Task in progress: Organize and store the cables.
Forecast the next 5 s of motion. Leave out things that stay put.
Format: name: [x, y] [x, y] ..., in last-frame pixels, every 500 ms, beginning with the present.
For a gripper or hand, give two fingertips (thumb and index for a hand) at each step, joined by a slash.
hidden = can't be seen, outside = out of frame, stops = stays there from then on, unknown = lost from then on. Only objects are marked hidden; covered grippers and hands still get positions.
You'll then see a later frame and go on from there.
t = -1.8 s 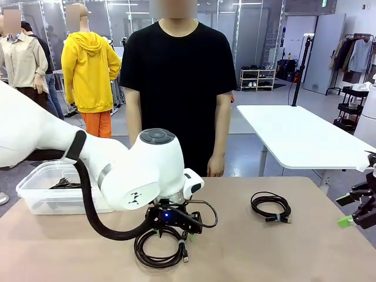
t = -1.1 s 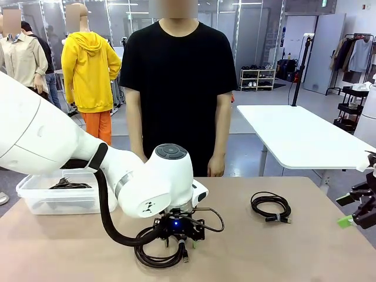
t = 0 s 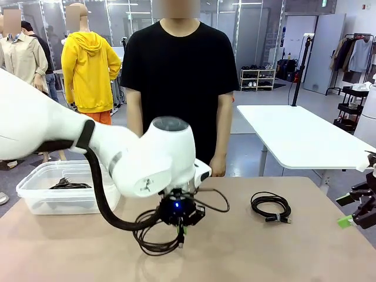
large coiled black cable: [158, 233] [124, 199] [71, 182] [53, 178] [44, 176] [46, 178] [56, 177] [69, 183] [73, 184] stops
robot's left gripper: [185, 231]/[181, 231] [158, 198]/[153, 197] [100, 186]/[96, 184] [70, 180]/[67, 178] [71, 180]/[68, 179] [69, 180]/[66, 179] [80, 176]/[76, 176] [92, 177]/[72, 175] stops

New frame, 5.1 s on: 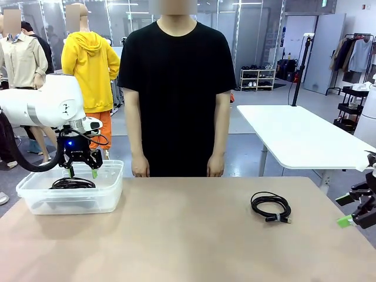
robot's left gripper: [94, 176]/[73, 176] [91, 157]/[72, 154] [70, 162]/[58, 155] [30, 179]/[23, 172] outside outside stops
robot's right gripper: [339, 205]/[339, 224] [339, 205]/[339, 224] [339, 205]/[339, 224] [339, 205]/[339, 224] [339, 205]/[339, 224] [339, 204]/[339, 224] [335, 197]/[335, 218] [293, 185]/[298, 207] [285, 202]/[293, 221] [281, 206]/[289, 225] [280, 219]/[282, 225]

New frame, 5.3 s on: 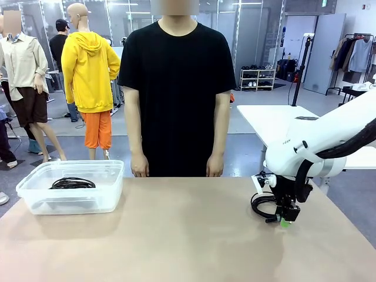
small coiled black USB cable: [271, 207] [274, 209] [271, 188] [233, 190] [193, 213] [184, 230] stops
robot's left gripper: outside outside outside outside outside outside outside [23, 198]/[30, 180] [92, 202]/[93, 184] [151, 215]/[145, 196] [179, 232]/[171, 212]
robot's right gripper: [279, 216]/[284, 227] [281, 220]/[282, 224] [278, 202]/[279, 205] [241, 197]/[242, 200] [195, 224]/[196, 228] [185, 239]/[185, 248] [188, 224]/[188, 245] [224, 208]/[224, 230] [288, 196]/[290, 219] [360, 200]/[366, 224] outside

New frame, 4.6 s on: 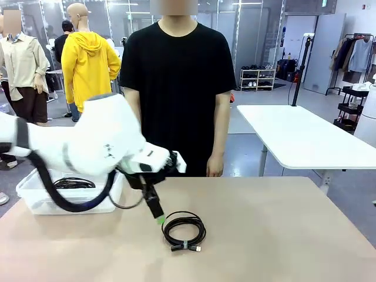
small coiled black USB cable: [184, 231] [184, 231] [184, 231] [184, 231] [184, 231] [184, 231] [183, 233] [177, 224] [163, 198] [131, 176] [102, 164]
robot's left gripper: [159, 218]/[153, 199] [180, 235]/[172, 215] [181, 238]/[174, 218] [184, 239]/[177, 218] [188, 253]/[184, 228] [187, 256]/[184, 235] [188, 253]/[186, 241] [185, 249]/[185, 244] [176, 220]/[175, 216] [138, 191]/[138, 186] [92, 178]/[93, 174]
robot's right gripper: [373, 206]/outside outside stops

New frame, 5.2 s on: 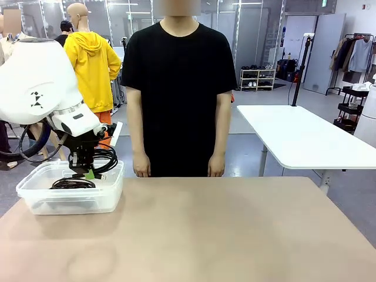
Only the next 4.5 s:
small coiled black USB cable: [94, 162] [90, 164] [79, 167] [70, 169] [70, 176] [70, 182] stops
hand on the left: [150, 175]/[146, 177] [150, 175]/[146, 177] [150, 175]/[146, 178] [149, 176]/[145, 178] [147, 176]/[144, 179] [146, 176]/[142, 179] [139, 175]/[135, 179] [132, 175]/[128, 179] [134, 173]/[130, 178] [136, 172]/[133, 177]
hand on the right: [208, 175]/[212, 178] [208, 175]/[212, 178] [208, 175]/[212, 178] [209, 176]/[213, 179] [207, 176]/[211, 179] [205, 176]/[209, 179] [199, 176]/[203, 179] [193, 176]/[197, 179] stops
robot's left gripper: [90, 177]/[92, 173] [88, 180]/[89, 176] [79, 177]/[80, 174] [67, 180]/[68, 177] [64, 180]/[69, 171] [69, 179]/[72, 169] stops

